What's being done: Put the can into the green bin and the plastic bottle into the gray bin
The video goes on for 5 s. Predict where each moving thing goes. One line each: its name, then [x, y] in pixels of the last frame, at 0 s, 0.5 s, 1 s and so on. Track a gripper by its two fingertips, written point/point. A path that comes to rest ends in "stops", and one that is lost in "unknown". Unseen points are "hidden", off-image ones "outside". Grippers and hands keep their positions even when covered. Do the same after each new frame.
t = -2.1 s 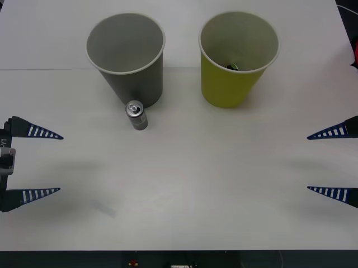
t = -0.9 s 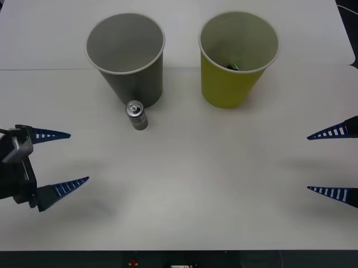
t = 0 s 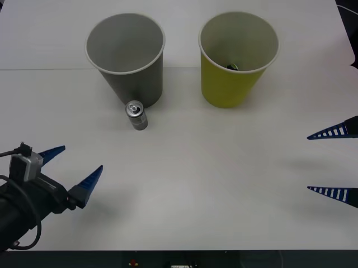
black drink can with silver top: [137, 115] [137, 115] [137, 115] [137, 115] [137, 115] [137, 115] [137, 115] [138, 115] [137, 117] [130, 119] [119, 121]
robot's left gripper: [100, 168]/[65, 150] [105, 166]/[70, 155] [123, 158]/[91, 148] [143, 146]/[112, 136] [153, 134]/[123, 126] [158, 123]/[128, 116] [157, 116]/[128, 110] [150, 114]/[134, 110] [142, 114]/[140, 113] [138, 118]/[137, 118] [129, 121]/[127, 120]

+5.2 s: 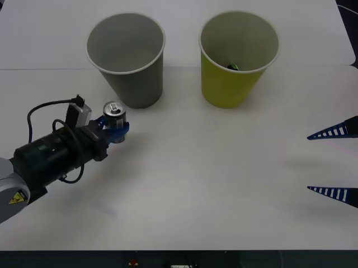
black drink can with silver top: [115, 122] [118, 119] [124, 108] [132, 82] [156, 49] [190, 27] [215, 26] [228, 28] [236, 28] [229, 55] [231, 71]
robot's left gripper: [124, 120]/[122, 118] [126, 120]/[125, 119] [131, 114]/[130, 113] [139, 92]/[138, 90] [163, 51]/[162, 50] [198, 24]/[196, 23] [220, 31]/[219, 29] [229, 29]/[228, 28] [241, 30]/[238, 28] [254, 40]/[228, 17] [235, 31]/[210, 4]

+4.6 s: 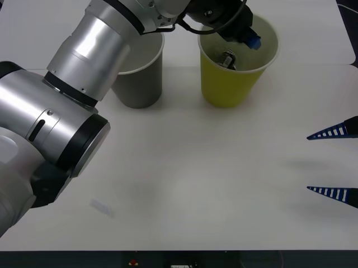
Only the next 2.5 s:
black drink can with silver top: [226, 63] [232, 72] stops
robot's left gripper: [255, 40]/[227, 14] [225, 31]/[200, 3] [171, 55]/[156, 19] [127, 105]/[120, 63] [101, 151]/[100, 105] [81, 180]/[85, 133]

